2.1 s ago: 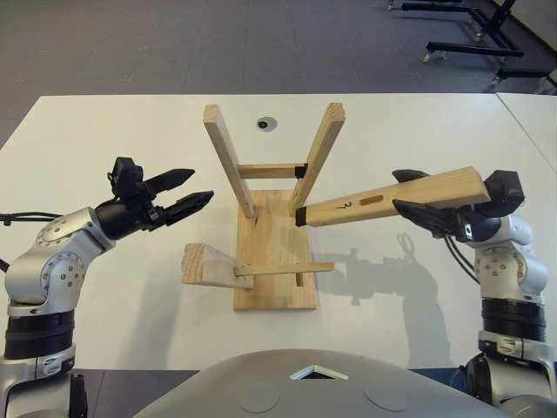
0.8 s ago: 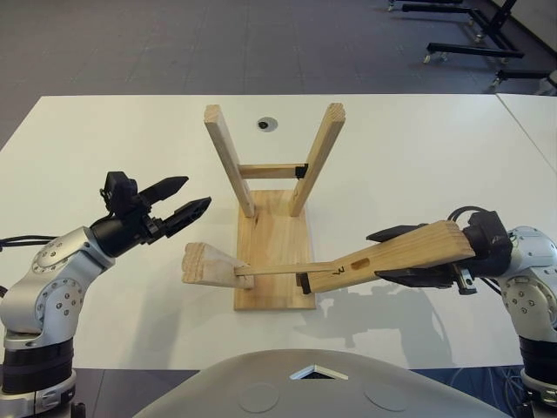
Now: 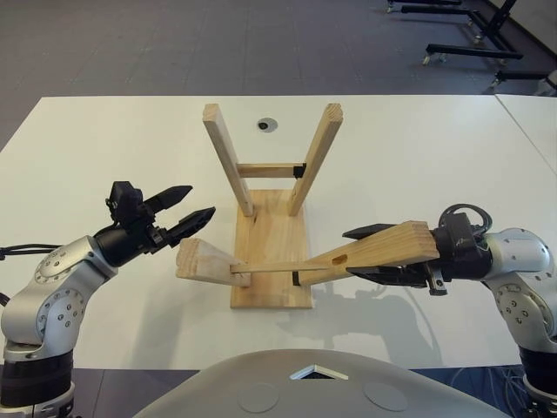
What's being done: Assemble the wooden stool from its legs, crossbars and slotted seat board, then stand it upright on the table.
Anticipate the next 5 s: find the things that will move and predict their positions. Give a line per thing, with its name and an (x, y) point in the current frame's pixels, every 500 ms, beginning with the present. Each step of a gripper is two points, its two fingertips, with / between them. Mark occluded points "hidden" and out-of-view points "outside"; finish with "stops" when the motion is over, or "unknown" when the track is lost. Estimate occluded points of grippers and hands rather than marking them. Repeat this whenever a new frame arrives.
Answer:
wooden leg with black-taped tip: (366, 256) (359, 265) (366, 257) (372, 252) (368, 252) (375, 252) (371, 243) (364, 233) (357, 223) (358, 228) (363, 235)
left gripper: (192, 186)/(216, 208) (198, 201)/(221, 223) (219, 207)/(241, 230) (236, 212)/(257, 236) (237, 212)/(257, 239) (238, 213)/(259, 240) (238, 211)/(259, 238) (237, 208)/(258, 235) stops
right gripper: (342, 235)/(346, 269) (335, 244)/(335, 279) (343, 238)/(346, 273) (349, 233)/(354, 268) (342, 234)/(348, 269) (352, 235)/(360, 270) (347, 227)/(357, 261) (338, 218)/(349, 250) (328, 208)/(341, 239) (329, 215)/(343, 247) (337, 221)/(351, 254)

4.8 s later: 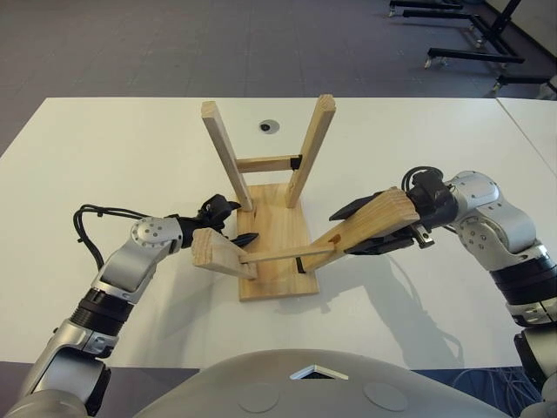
wooden leg with black-taped tip: (359, 231) (370, 240) (362, 241) (362, 246) (370, 245) (351, 244) (331, 242) (332, 247) (345, 274) (340, 247) (340, 226)
partly assembled wooden stool: (265, 211) (263, 212) (262, 213) (259, 229) (263, 234) (252, 228) (241, 221) (239, 220) (244, 223) stops
left gripper: (241, 206)/(259, 234) (241, 206)/(259, 234) (240, 205)/(260, 232) (238, 202)/(261, 231) (238, 206)/(262, 234) (231, 202)/(254, 229) (223, 198)/(245, 225) stops
right gripper: (329, 219)/(344, 252) (349, 225)/(361, 257) (335, 226)/(347, 260) (325, 237)/(341, 273) (332, 236)/(352, 271) (315, 232)/(330, 267) (298, 227)/(308, 263) (301, 232)/(309, 268) (311, 261)/(324, 301) (310, 232)/(319, 267) (315, 213)/(323, 245)

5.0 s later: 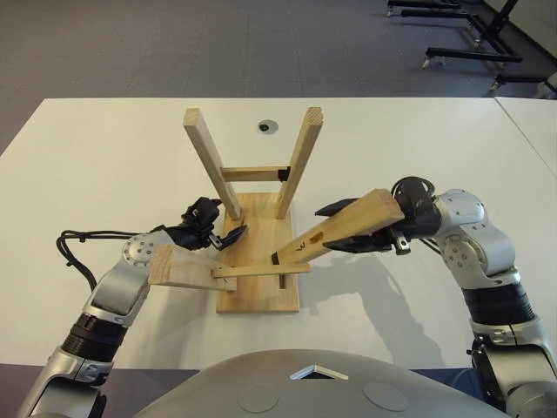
wooden leg with black-taped tip: (340, 226) (368, 174) (385, 74) (364, 41) (344, 63) (337, 84) (348, 58) (359, 41) (360, 79) (360, 128) (359, 177)
partly assembled wooden stool: (245, 224) (242, 224) (243, 225) (244, 225) (244, 225) (248, 222) (256, 217) stops
left gripper: (223, 201)/(246, 226) (208, 201)/(231, 225) (160, 110)/(196, 141) (139, 20)/(189, 34) (167, 3)/(219, 18) (198, 8)/(248, 41) (193, 6)/(243, 38) (178, 11)/(229, 40) (180, 81)/(222, 111) (186, 167)/(218, 198) (191, 253)/(213, 286)
right gripper: (315, 213)/(323, 245) (367, 134)/(372, 168) (407, 41)/(402, 55) (395, 0)/(384, 7) (370, 10)/(353, 18) (355, 34)/(330, 36) (387, 14)/(357, 14) (435, 0)/(401, 0) (417, 40)/(390, 46) (383, 90)/(365, 104) (350, 140)/(341, 161)

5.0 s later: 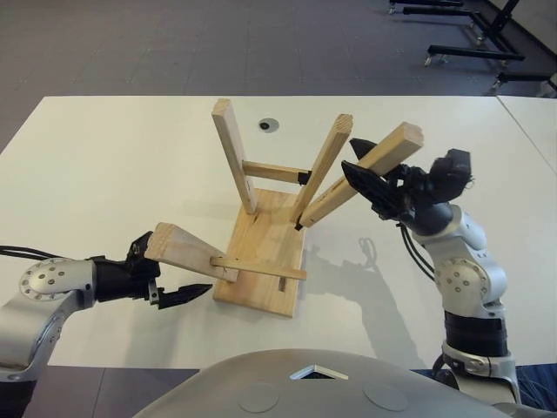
wooden leg with black-taped tip: (359, 177) (367, 188) (375, 199) (376, 207) (366, 212) (355, 216) (349, 215) (346, 217) (342, 219) (337, 221) (330, 221)
partly assembled wooden stool: (254, 219) (260, 206) (267, 193) (271, 185) (271, 185) (271, 185) (270, 183) stops
left gripper: (191, 253)/(213, 286) (199, 238)/(220, 271) (207, 224)/(227, 256) (211, 215)/(231, 247) (211, 213)/(231, 245) (210, 211)/(231, 243) (211, 211)/(232, 243) (211, 212)/(232, 243) (212, 211)/(233, 242) (214, 211)/(235, 243) (217, 212)/(238, 242)
right gripper: (350, 140)/(341, 161) (357, 151)/(350, 173) (364, 162)/(359, 185) (364, 171)/(360, 195) (354, 177)/(349, 201) (344, 183)/(339, 208) (337, 184)/(330, 209) (330, 189)/(323, 216) (323, 195)/(319, 225) (317, 198)/(312, 227) (310, 198)/(305, 227)

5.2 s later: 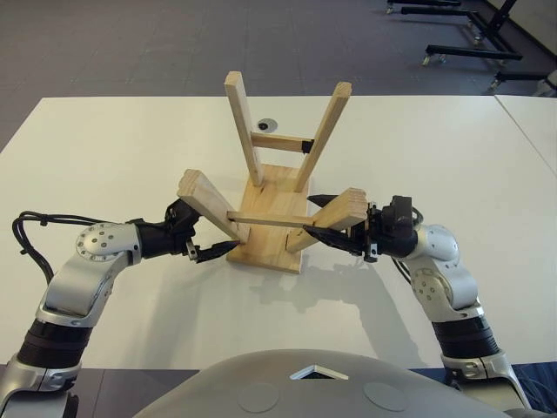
wooden leg with black-taped tip: (327, 220) (319, 214) (320, 215) (323, 214) (331, 208) (328, 205) (327, 206) (326, 206) (324, 207) (322, 208) (320, 208)
partly assembled wooden stool: (265, 179) (261, 174) (262, 174) (264, 173) (270, 170) (269, 168) (270, 168) (267, 168) stops
left gripper: (219, 212)/(240, 242) (223, 210)/(244, 240) (223, 209)/(244, 239) (225, 202)/(247, 233) (233, 176)/(258, 210) (217, 173)/(246, 209) (187, 84)/(221, 136) (269, 85)/(284, 149) (294, 102)/(300, 167) (295, 134)/(299, 192) (293, 149)/(296, 204)
right gripper: (307, 198)/(303, 226) (299, 192)/(294, 219) (298, 185)/(293, 227) (297, 180)/(292, 233) (297, 180)/(291, 233) (294, 175)/(286, 228) (295, 172)/(285, 224) (293, 173)/(283, 223) (291, 174)/(279, 223) stops

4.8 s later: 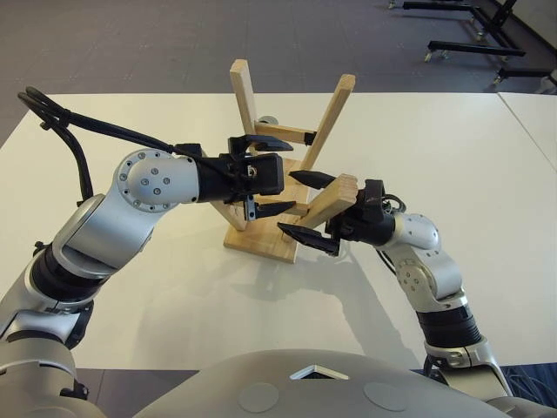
wooden leg with black-taped tip: (321, 208) (319, 208) (317, 209) (316, 209) (315, 209) (319, 210) (326, 210) (336, 208) (349, 207) (349, 207) (348, 198)
partly assembled wooden stool: (265, 168) (265, 168) (264, 168) (263, 168) (264, 167) (267, 169) (275, 169) (282, 169) stops
left gripper: (293, 148)/(296, 203) (293, 151)/(297, 205) (292, 158)/(294, 210) (246, 64)/(269, 136) (194, 60)/(230, 124) (168, 131)/(204, 167) (191, 118)/(224, 158) (179, 104)/(216, 145) (131, 61)/(181, 104) (230, 72)/(272, 106) (235, 94)/(270, 124)
right gripper: (289, 173)/(277, 224) (285, 174)/(273, 226) (284, 172)/(272, 225) (284, 170)/(274, 221) (287, 169)/(276, 220) (288, 169)/(277, 221) (287, 167)/(277, 219) (309, 162)/(299, 213) (362, 139)/(362, 194) (336, 111)/(341, 188) (390, 41)/(405, 116)

